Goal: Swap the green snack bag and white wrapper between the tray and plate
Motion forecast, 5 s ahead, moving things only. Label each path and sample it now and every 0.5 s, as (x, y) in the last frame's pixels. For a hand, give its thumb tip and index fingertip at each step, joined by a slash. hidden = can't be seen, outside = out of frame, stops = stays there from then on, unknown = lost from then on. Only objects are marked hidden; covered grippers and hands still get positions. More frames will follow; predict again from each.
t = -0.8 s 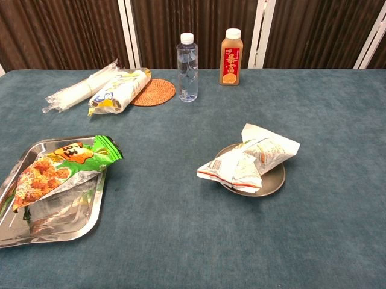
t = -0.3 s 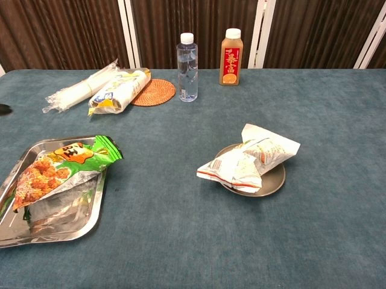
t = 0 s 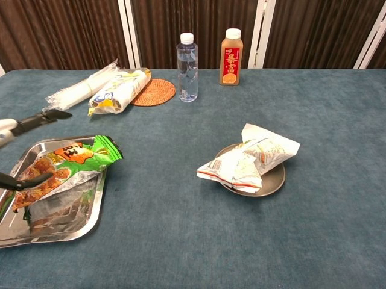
green snack bag: (65, 168) (66, 167) (93, 131) (134, 108) (182, 116) (198, 123) stops
white wrapper: (250, 159) (250, 159) (250, 159) (250, 159) (250, 159) (250, 159) (250, 159) (250, 159) (253, 165) (218, 180) (190, 194)
left robot hand: (52, 175)/(72, 115) (64, 185)/(78, 143) (96, 142)/(103, 112) (137, 116)/(140, 90) (176, 116)/(183, 80) (171, 116)/(183, 72) (48, 130)/(63, 72) outside outside outside outside
right robot hand: outside outside outside outside outside outside (361, 182)/(313, 101) (287, 186)/(248, 120) (257, 178)/(244, 143) (220, 190)/(208, 158) (205, 193)/(184, 148)

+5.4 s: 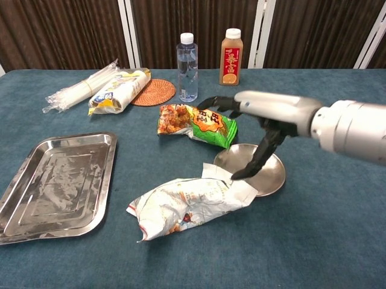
green snack bag: (197, 124) (197, 124) (197, 124) (192, 119) (217, 106) (262, 137) (258, 159) stops
white wrapper: (190, 201) (190, 201) (190, 201) (190, 201) (190, 201) (190, 201) (190, 201) (190, 201) (190, 201) (192, 203) (180, 180)
left robot hand: outside outside outside outside outside outside outside (72, 217)/(115, 143) (128, 227)/(167, 160) (174, 228)/(202, 183) (170, 196)/(190, 165)
right robot hand: (232, 178)/(197, 108) (221, 125)/(209, 73) (192, 147)/(186, 100) (189, 126)/(191, 106) (214, 116)/(214, 92) (264, 144)/(255, 112) (292, 151)/(266, 84) outside outside outside outside

